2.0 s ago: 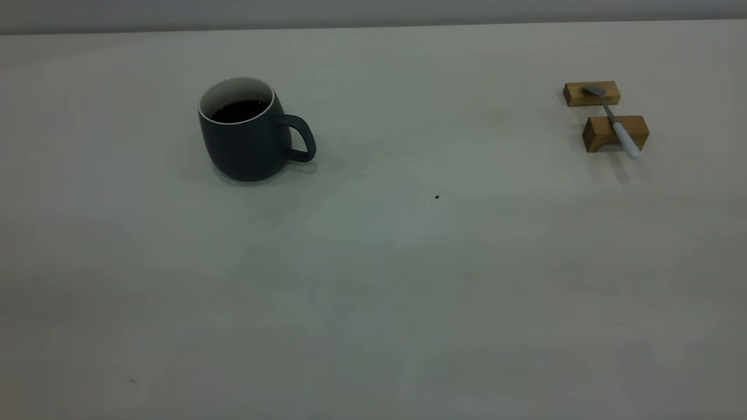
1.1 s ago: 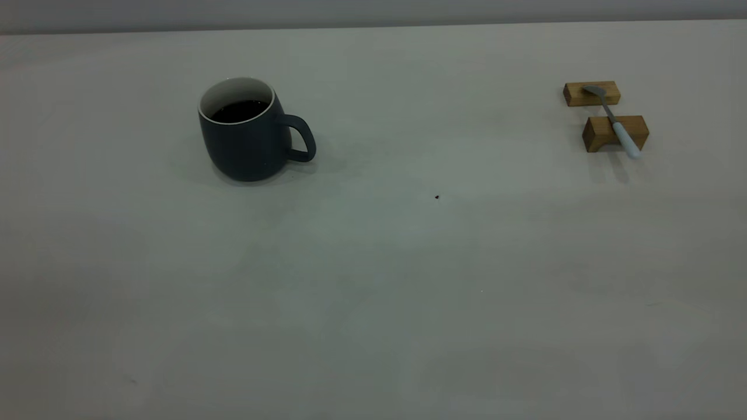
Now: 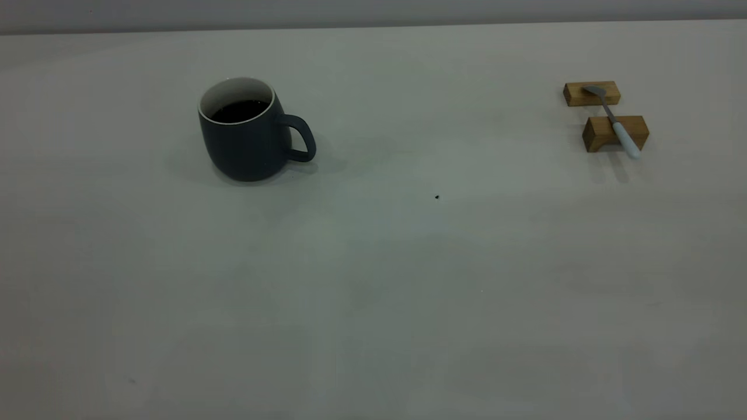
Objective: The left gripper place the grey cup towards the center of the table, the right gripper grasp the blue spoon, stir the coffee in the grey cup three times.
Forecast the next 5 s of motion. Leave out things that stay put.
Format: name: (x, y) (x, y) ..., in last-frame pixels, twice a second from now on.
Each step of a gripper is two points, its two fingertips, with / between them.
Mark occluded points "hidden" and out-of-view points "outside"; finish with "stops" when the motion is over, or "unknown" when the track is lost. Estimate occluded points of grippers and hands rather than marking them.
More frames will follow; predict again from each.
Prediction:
dark grey coffee cup: (252, 129) (252, 129) (252, 129) (252, 129) (256, 129) (265, 129) (306, 129) (359, 131) (395, 131) (407, 132) (407, 132)
robot's left gripper: outside outside (1, 56)/(60, 61) (94, 67)/(111, 98) (162, 91)/(157, 128) (200, 80)/(194, 118) (258, 99)/(249, 138) (308, 99)/(300, 140) (356, 94)/(348, 136) (345, 97)/(339, 138) (208, 15)/(214, 45)

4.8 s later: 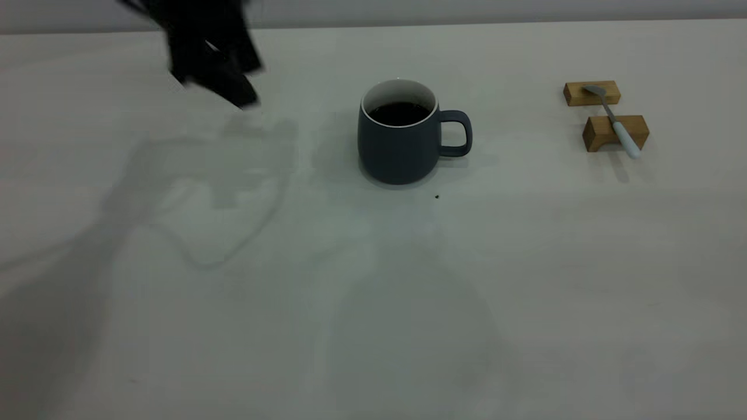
robot's left gripper: (259, 69)/(255, 105) outside outside outside outside outside outside stops
robot's right gripper: outside outside outside outside outside outside outside outside outside outside (641, 58)/(689, 59)

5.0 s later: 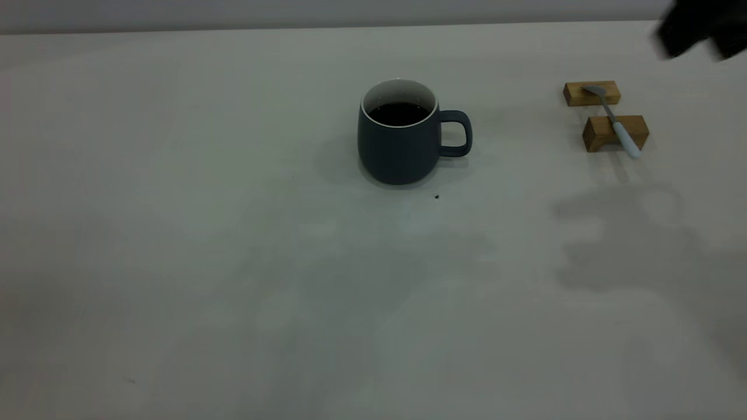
blue-handled spoon: (614, 121) (614, 121) (614, 121) (614, 121) (614, 121) (615, 121) (618, 71) hidden hidden hidden (430, 6)
robot's right gripper: (658, 52)/(707, 52) (612, 97)/(660, 94) (607, 132)/(655, 123) (598, 149)/(643, 140) (600, 155)/(645, 145) (611, 155)/(636, 150) (631, 117)/(642, 115) (493, 24)/(504, 30) outside outside outside

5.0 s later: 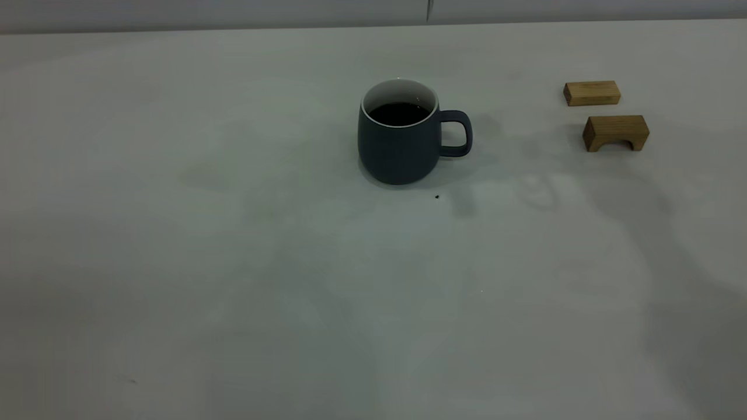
blue-handled spoon: (430, 6) (398, 26) (381, 53) (386, 70) (393, 83) (412, 73) (421, 87) (412, 77) (411, 85) (399, 81) (398, 67)
robot's right gripper: outside outside outside (383, 39)/(382, 46) (375, 42)/(373, 48) (396, 34)/(392, 40) (401, 55)/(401, 62) (373, 30)/(370, 36) (396, 49)/(395, 57) (365, 34)/(364, 41) (389, 32)/(385, 38)

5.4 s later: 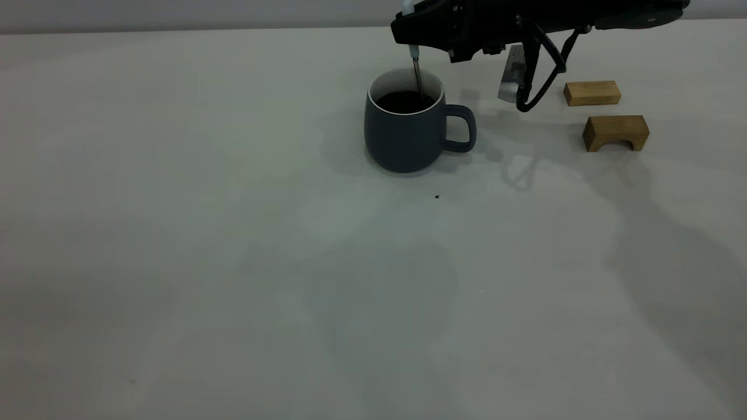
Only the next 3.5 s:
blue-handled spoon: (416, 63) (402, 70) (395, 81) (387, 91) (383, 97) stops
robot's right gripper: (401, 25)/(398, 30) (404, 15)/(396, 33) outside outside outside outside outside outside

